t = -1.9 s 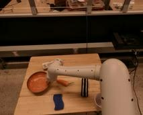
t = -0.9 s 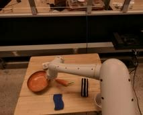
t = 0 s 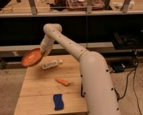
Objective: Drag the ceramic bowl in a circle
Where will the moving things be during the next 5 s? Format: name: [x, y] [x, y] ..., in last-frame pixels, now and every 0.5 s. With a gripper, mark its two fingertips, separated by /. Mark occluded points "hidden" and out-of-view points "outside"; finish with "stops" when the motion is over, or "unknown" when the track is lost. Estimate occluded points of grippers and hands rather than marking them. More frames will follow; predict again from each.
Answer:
orange ceramic bowl: [32, 57] [31, 61] [30, 70] [30, 78] [34, 85] [41, 83] [41, 80] [33, 83] [31, 88] [41, 88] [50, 82]
orange carrot: [63, 82] [63, 82] [63, 82] [63, 82] [63, 82] [63, 82] [63, 82] [63, 82] [63, 82] [63, 82] [64, 79]
robot's right gripper: [42, 55]/[42, 55] [42, 57]/[41, 57] [41, 68]/[41, 68] [41, 75]/[40, 75] [45, 83]/[44, 83] [51, 81]/[50, 81] [53, 77]/[52, 77] [42, 78]/[41, 78] [40, 84]/[39, 84] [51, 86]/[50, 86] [61, 82]/[60, 82]

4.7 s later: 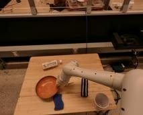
orange ceramic bowl: [47, 87] [51, 79] [42, 75] [29, 81] [35, 87] [42, 88] [50, 82] [47, 77] [36, 80] [32, 86] [42, 90]
orange carrot: [63, 82] [65, 77] stops
white plastic bottle: [51, 64] [51, 64] [51, 61] hidden hidden [51, 61] [51, 61] [51, 61] [51, 61] hidden [51, 61]
robot's right gripper: [57, 86]/[57, 86] [61, 79]/[60, 79] [51, 74]/[50, 74] [39, 79]/[38, 79] [41, 85]/[40, 85] [55, 89]/[54, 88] [60, 82]/[59, 82] [59, 76]/[58, 76] [46, 79]/[45, 79] [42, 84]/[41, 84] [53, 87]/[52, 87]

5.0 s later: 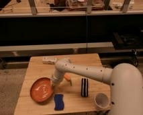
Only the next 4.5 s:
orange ceramic bowl: [42, 90] [51, 84] [50, 75] [43, 73] [32, 79] [30, 85] [42, 88] [50, 82] [46, 75] [36, 75]
robot's right gripper: [53, 87]/[52, 87] [61, 83]/[60, 83] [60, 75]/[60, 75] [51, 74]/[51, 74] [39, 79]/[38, 79] [40, 83]/[39, 83] [53, 85]/[52, 85] [61, 80]/[60, 80] [55, 75]/[54, 75] [43, 77]/[43, 76]

